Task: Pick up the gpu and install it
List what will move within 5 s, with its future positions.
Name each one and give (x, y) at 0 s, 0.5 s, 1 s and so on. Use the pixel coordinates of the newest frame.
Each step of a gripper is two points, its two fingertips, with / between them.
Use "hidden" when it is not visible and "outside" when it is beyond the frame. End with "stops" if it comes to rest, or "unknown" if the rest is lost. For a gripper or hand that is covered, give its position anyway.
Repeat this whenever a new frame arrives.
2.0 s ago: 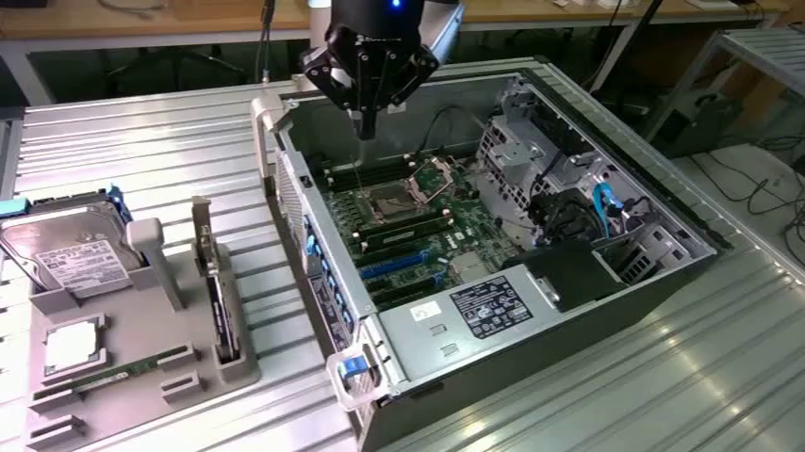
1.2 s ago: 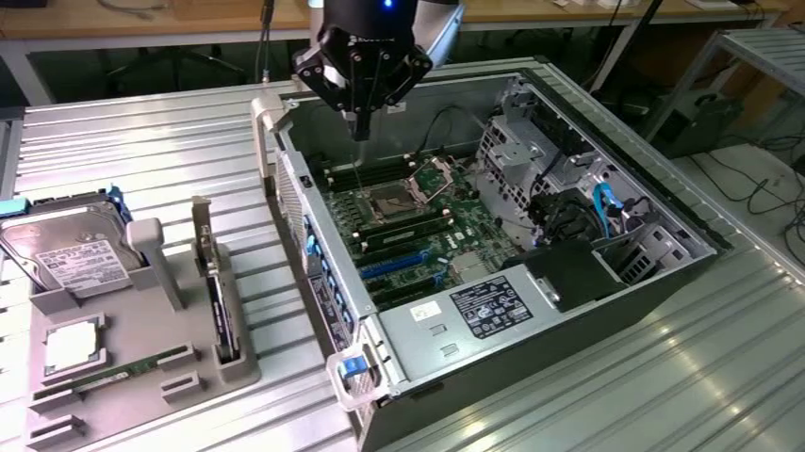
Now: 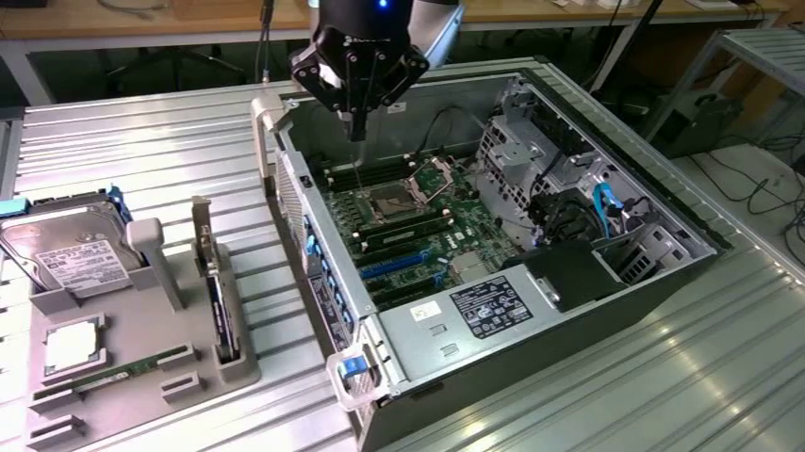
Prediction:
gripper: (357, 137)/(356, 137) (355, 137)/(354, 137) (354, 137)/(353, 138) (352, 138)/(351, 138) (351, 138)/(350, 138) (349, 138)/(348, 138) (345, 139)/(345, 139) (341, 140)/(340, 140) (336, 141)/(336, 141) stops

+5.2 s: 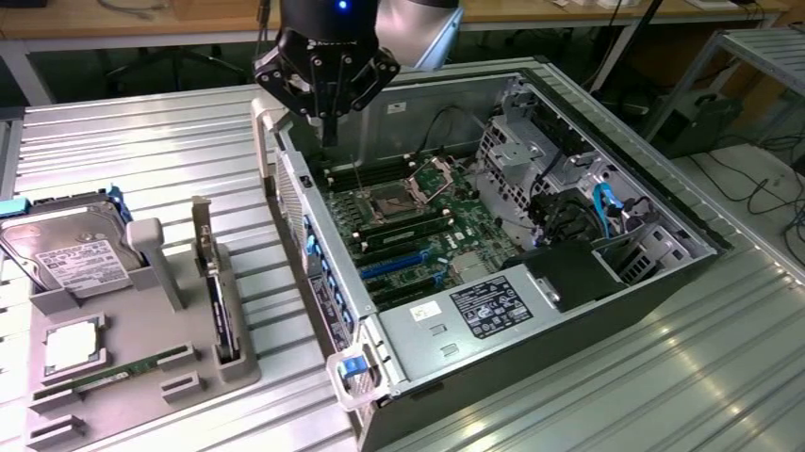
gripper: (329, 142)/(328, 142) (324, 143)/(323, 143) (320, 144)/(319, 144) (315, 145)/(314, 145) (309, 146)/(309, 146) (304, 147)/(304, 147) (299, 148)/(298, 148) (293, 150)/(293, 150) (288, 151)/(288, 151) (282, 152)/(282, 153) (275, 155)/(275, 155)

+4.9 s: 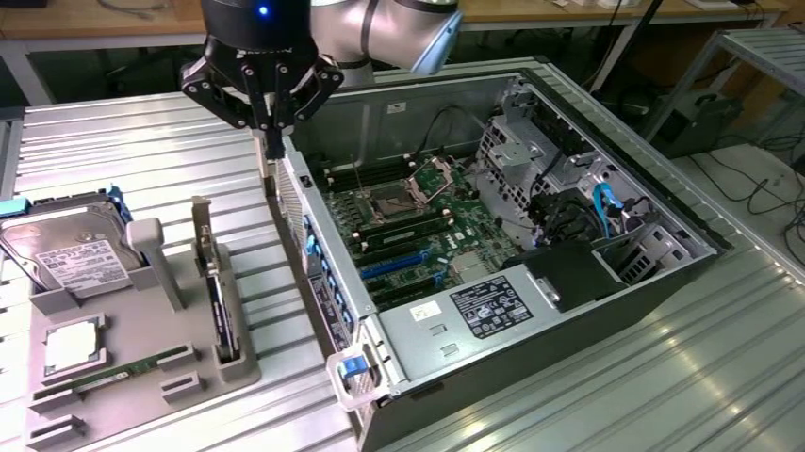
gripper: (277, 154)/(276, 155) (270, 158)/(269, 158) (262, 161)/(261, 161) (254, 164)/(254, 164) (246, 167)/(246, 167) (233, 172)/(233, 172) (222, 179)/(221, 180) (210, 184)/(209, 184) (196, 190)/(195, 190) (187, 193)/(186, 193) (187, 193)/(186, 193)

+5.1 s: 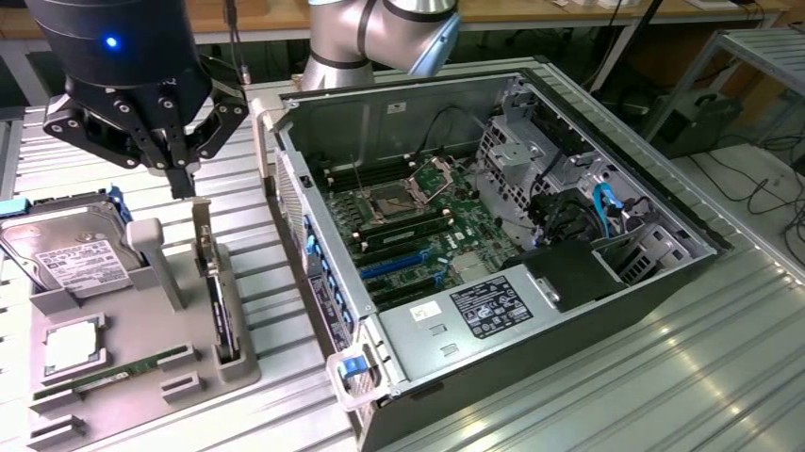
gripper: (187, 193)/(186, 193) (187, 193)/(186, 193) (187, 193)/(186, 193) (200, 191)/(173, 195) (213, 187)/(158, 196) (216, 189)/(154, 201) (216, 194)/(155, 207) (216, 196)/(155, 210) (214, 199)/(153, 214) (211, 202)/(150, 217) (208, 205)/(147, 220)

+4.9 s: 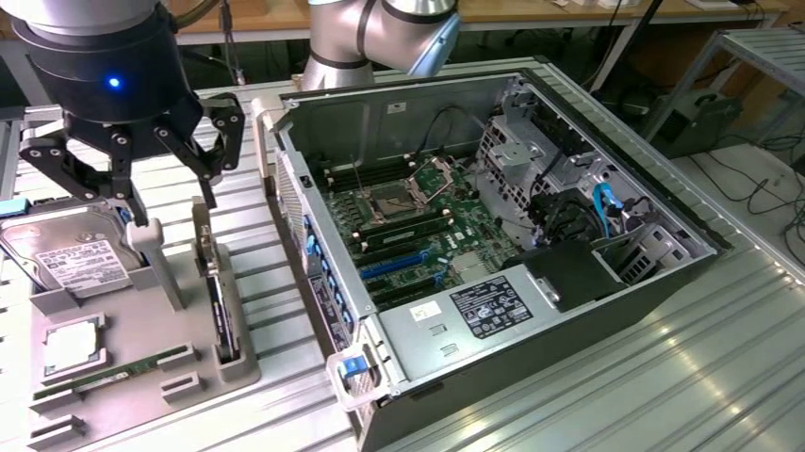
gripper: (208, 204)/(148, 219) (206, 208)/(146, 224) (205, 211)/(144, 227) (204, 215)/(144, 231) (202, 218)/(142, 235) (201, 221)/(141, 238) (201, 224)/(141, 241) (200, 226)/(141, 244) (200, 229)/(141, 247) stops

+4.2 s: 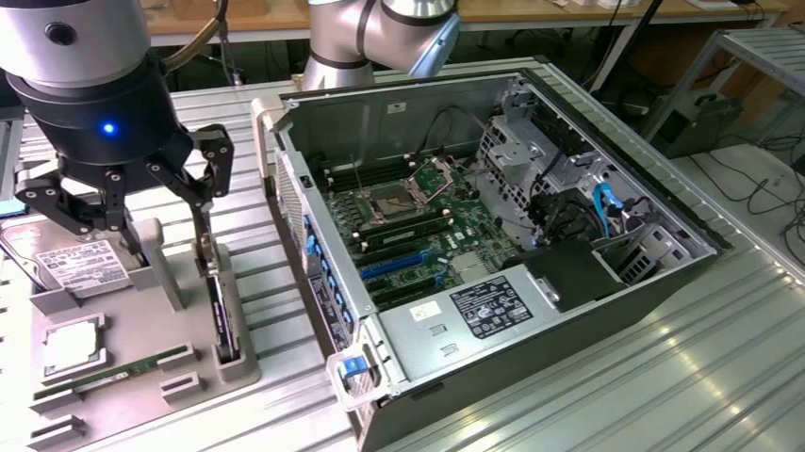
gripper: (200, 230)/(141, 248) (200, 232)/(141, 250) (199, 234)/(141, 253) (200, 236)/(142, 254) (200, 238)/(142, 257) (201, 239)/(143, 258) (201, 241)/(144, 260) (202, 243)/(145, 262) (203, 246)/(146, 265) (207, 247)/(151, 265) (212, 248)/(156, 267)

